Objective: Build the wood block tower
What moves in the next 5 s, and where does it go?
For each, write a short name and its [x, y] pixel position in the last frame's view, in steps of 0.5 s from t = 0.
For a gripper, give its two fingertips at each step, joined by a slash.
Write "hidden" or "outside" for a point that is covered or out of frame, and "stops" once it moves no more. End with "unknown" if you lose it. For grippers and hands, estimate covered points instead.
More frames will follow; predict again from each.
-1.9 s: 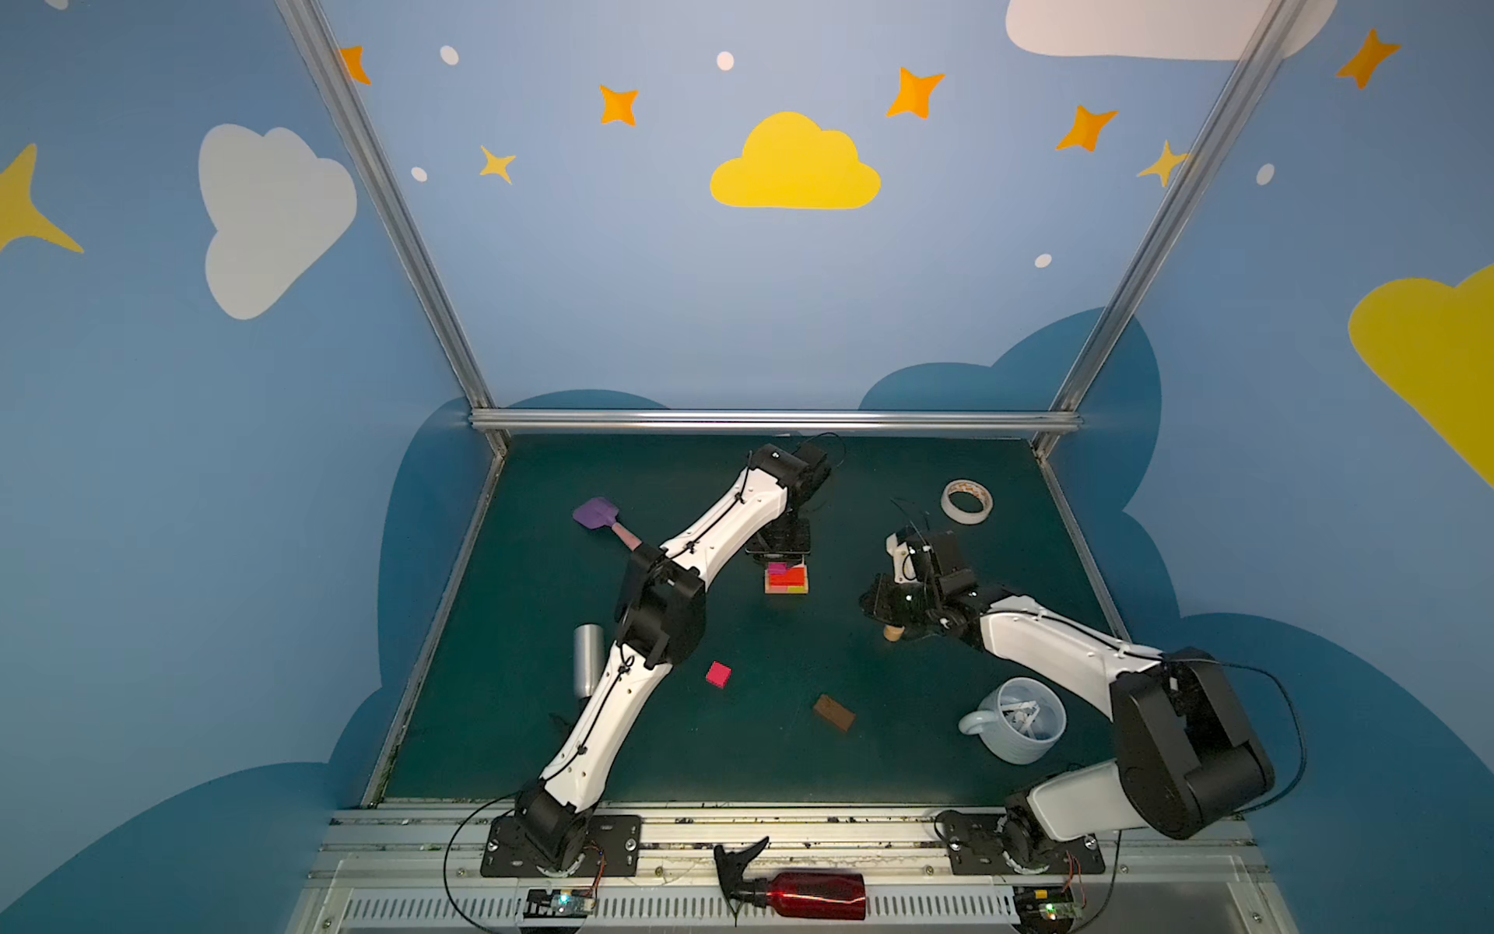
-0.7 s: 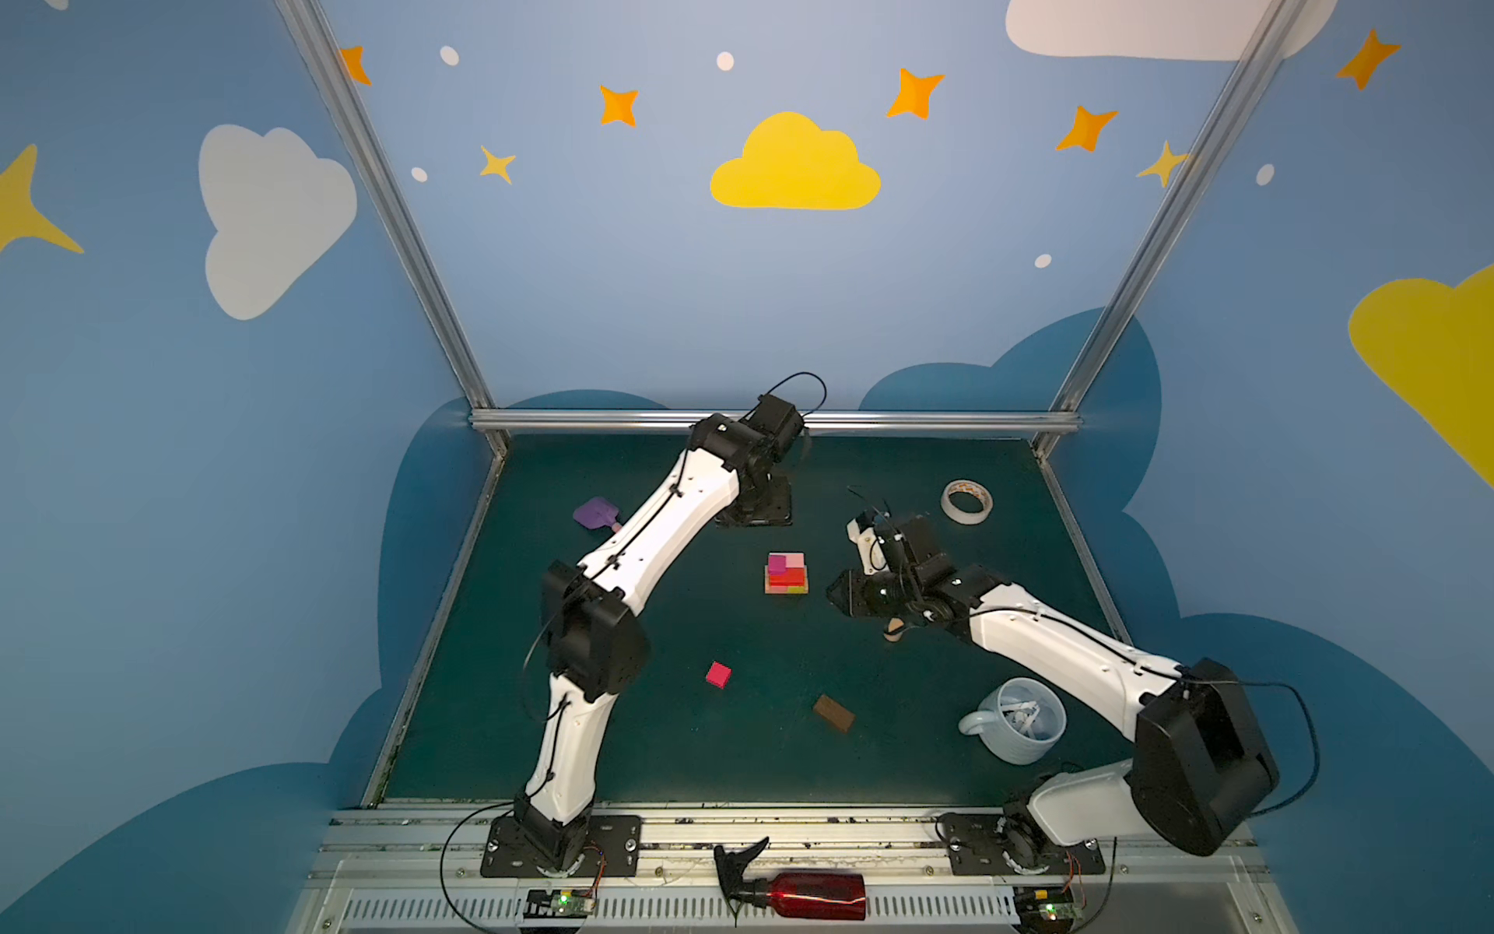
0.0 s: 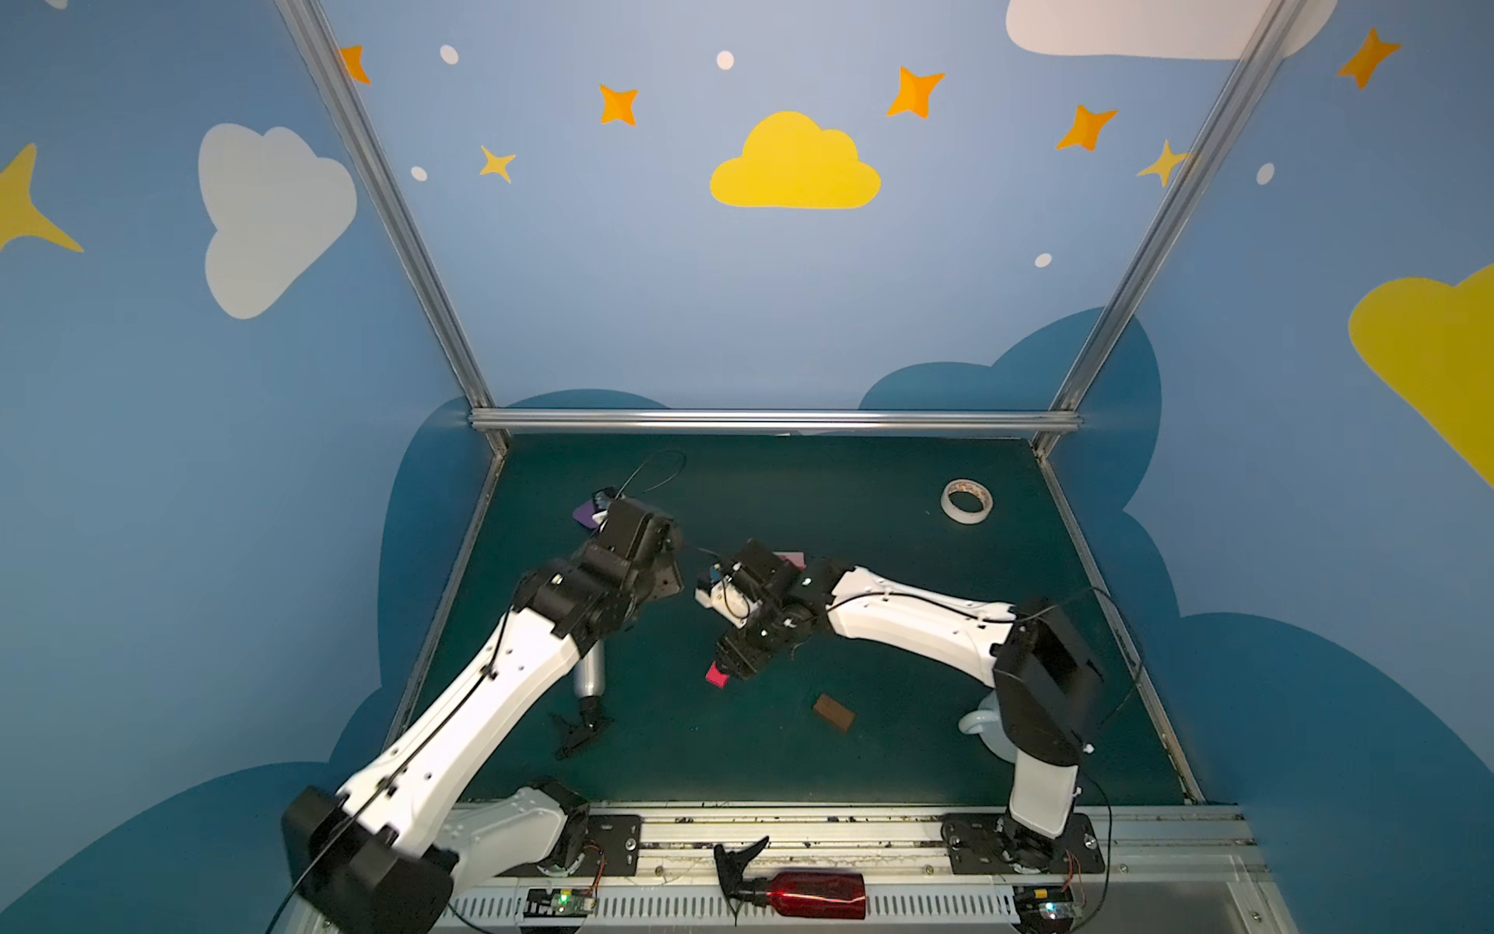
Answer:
magenta wooden cube: [719, 675] hidden hidden hidden hidden hidden hidden hidden [808, 563] stops
left gripper: [637, 602]/[670, 586] [598, 630]/[626, 612] [598, 630]/[626, 612] [598, 630]/[626, 612] [598, 630]/[626, 612] [598, 630]/[626, 612] [627, 618]/[653, 598] [672, 595]/[697, 576] [693, 585]/[718, 568] stops
right gripper: [735, 677]/[714, 654] [731, 689]/[705, 668] [731, 689]/[707, 668] [729, 686]/[709, 668] [728, 680]/[710, 666] [728, 669]/[710, 655] [776, 614]/[759, 600] [812, 578]/[793, 573] [819, 564]/[798, 563] stops

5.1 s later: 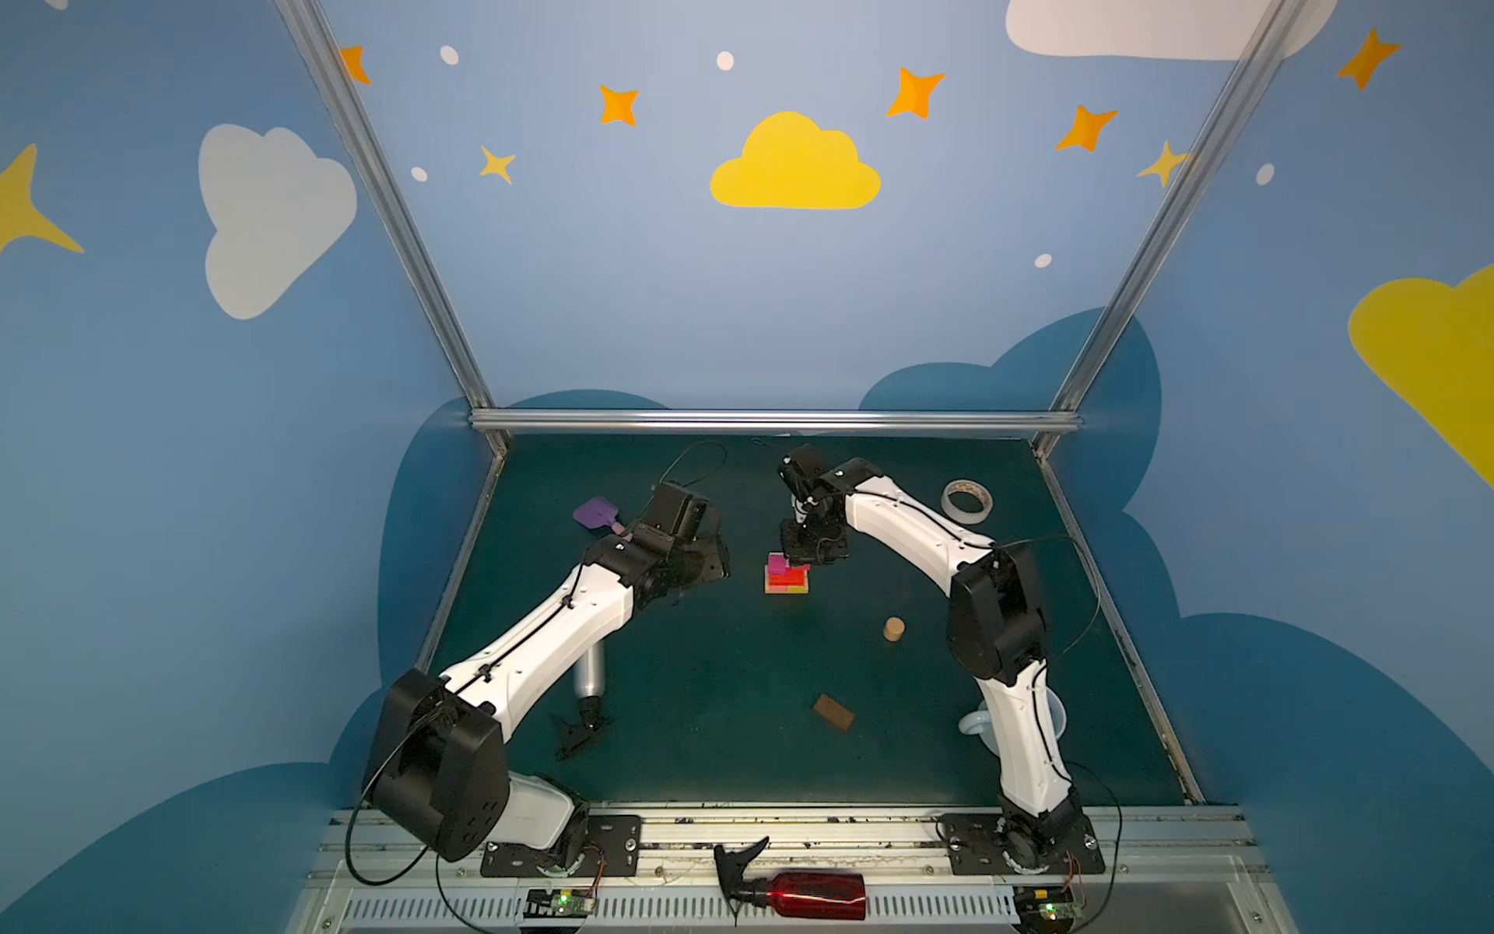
left gripper: [700, 581]/[726, 567] [700, 581]/[726, 567] [700, 581]/[726, 567] [700, 581]/[726, 567] [700, 581]/[726, 567] [702, 581]/[726, 567] [712, 579]/[731, 567] [739, 571]/[748, 566] [758, 566]/[765, 561] [764, 565]/[771, 560] [770, 563]/[777, 558]

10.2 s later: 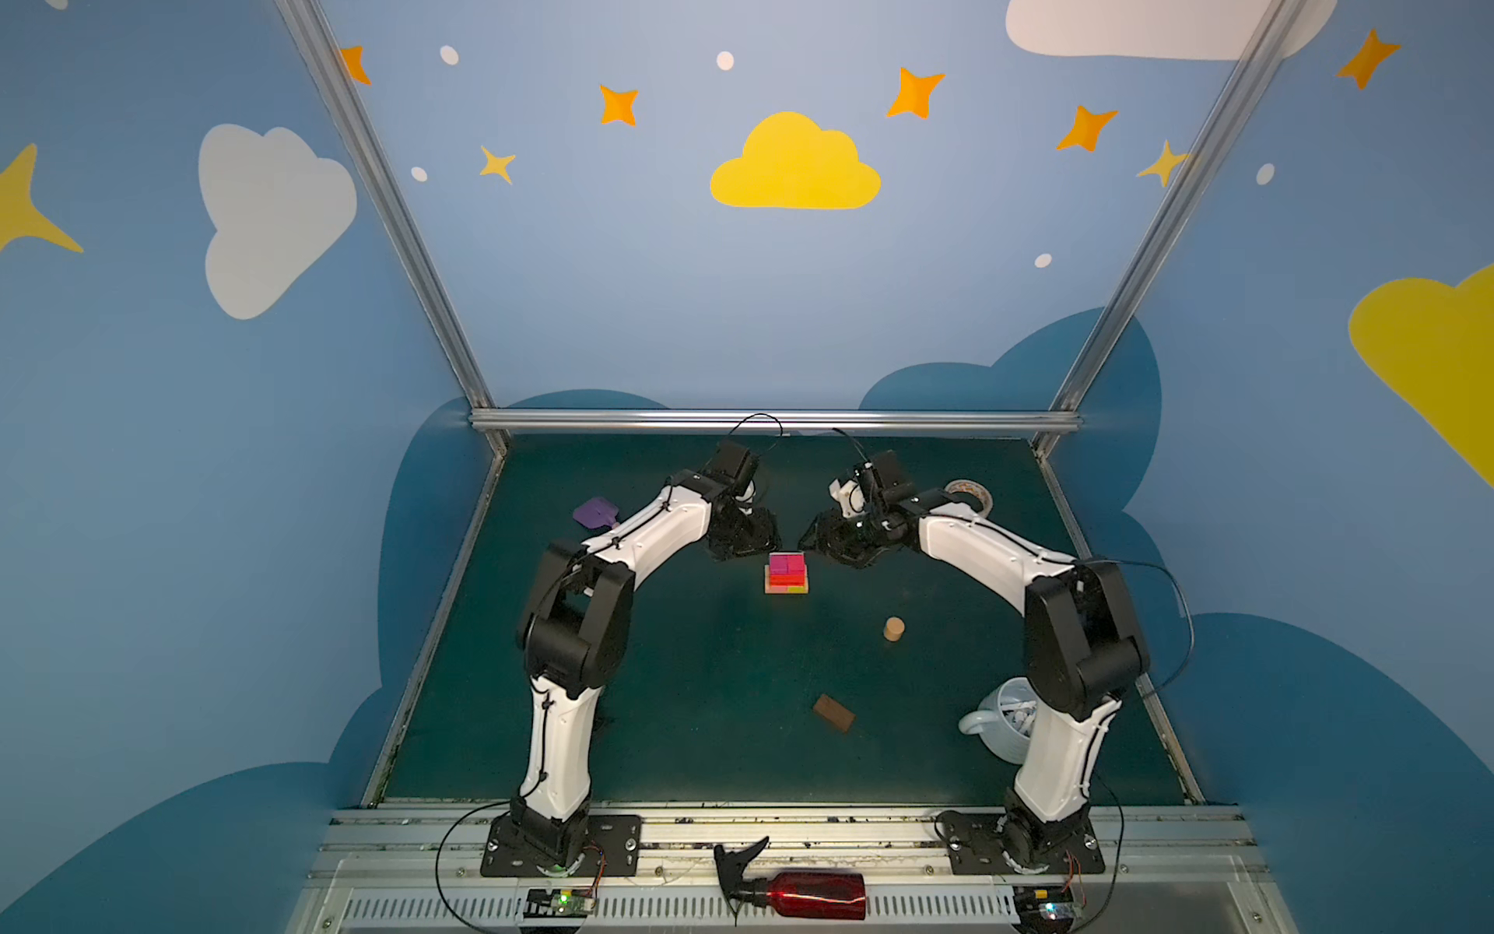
left gripper: [770, 549]/[777, 544] [770, 582]/[788, 584] [792, 658]/[817, 670] [812, 696]/[840, 715] [822, 711]/[854, 734] [823, 713]/[856, 737] [821, 710]/[855, 735] [819, 708]/[854, 733] [819, 706]/[853, 729] [818, 704]/[851, 725] [808, 668]/[844, 684]
right gripper: [803, 549]/[798, 542] [835, 536]/[830, 528] [876, 541]/[873, 530] [901, 548]/[899, 535] [913, 551]/[910, 537] stops

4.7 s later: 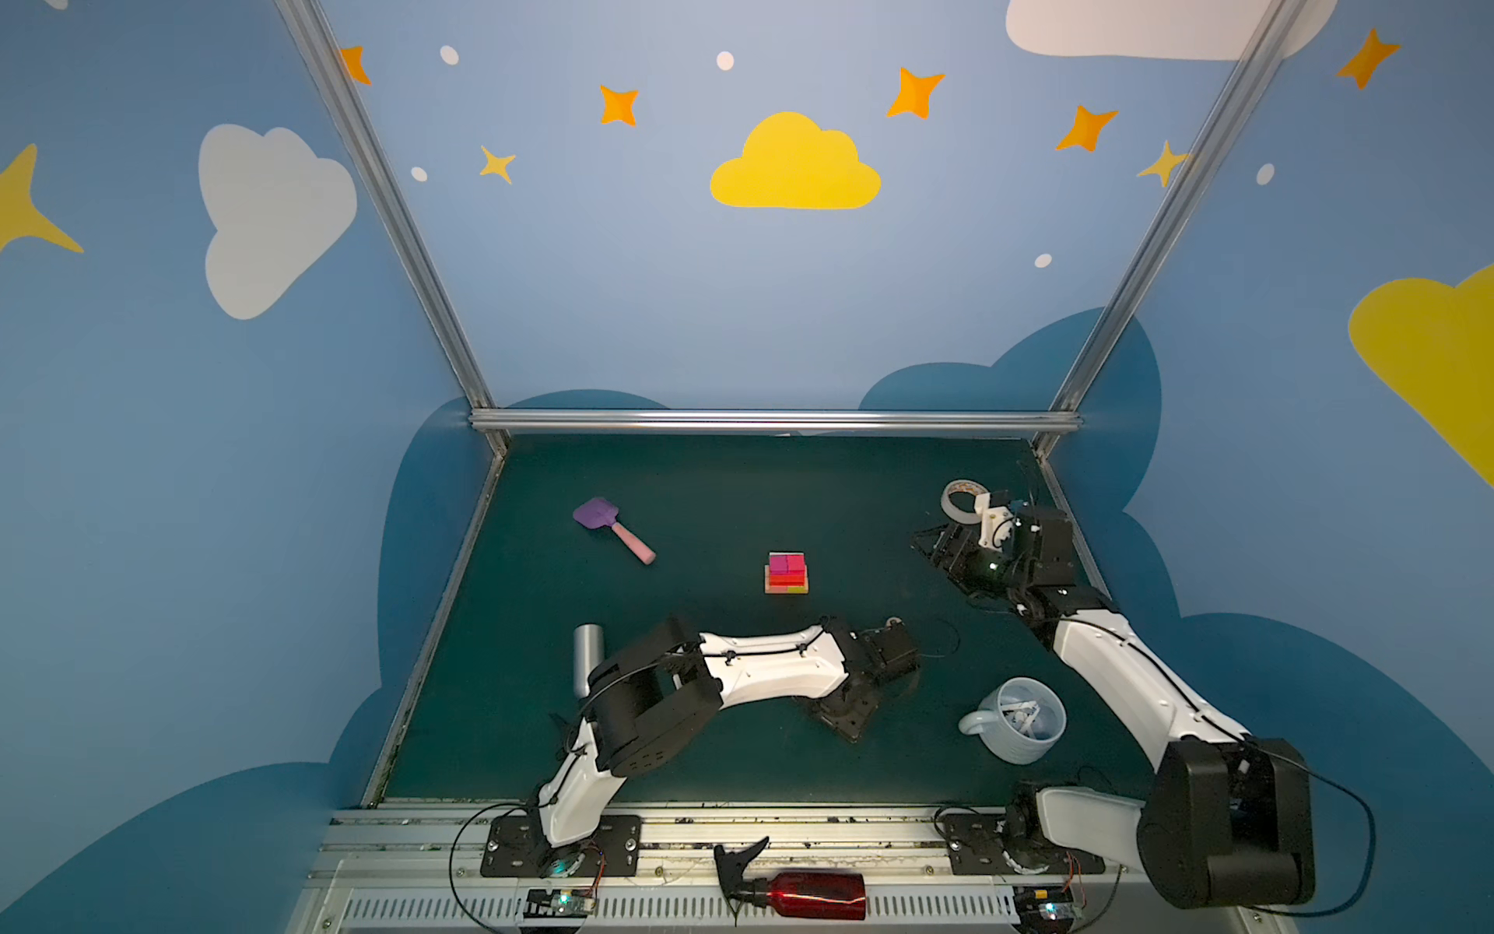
left gripper: [817, 703]/[850, 724] [802, 644]/[839, 658] [786, 594]/[826, 602] [770, 562]/[812, 566] stops

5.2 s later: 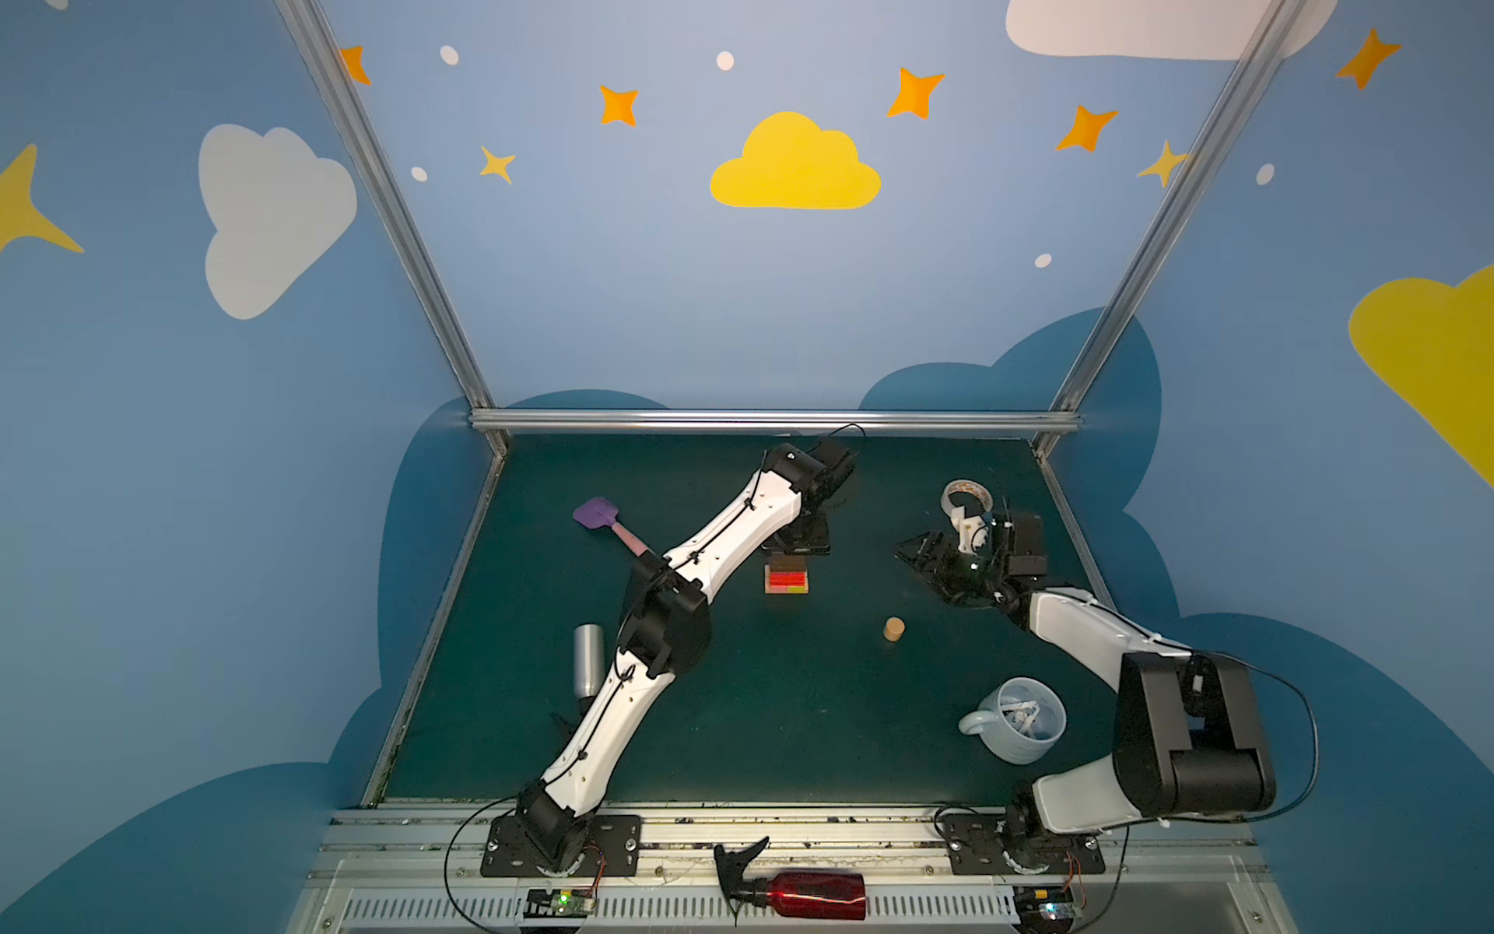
left gripper: [763, 551]/[815, 551] [754, 549]/[802, 546] [724, 556]/[763, 546] [707, 567]/[742, 556] stops
right gripper: [901, 558]/[899, 544] [878, 567]/[875, 553] [822, 591]/[817, 574] [808, 612]/[808, 579] [801, 600]/[801, 567] [796, 600]/[796, 565] stops

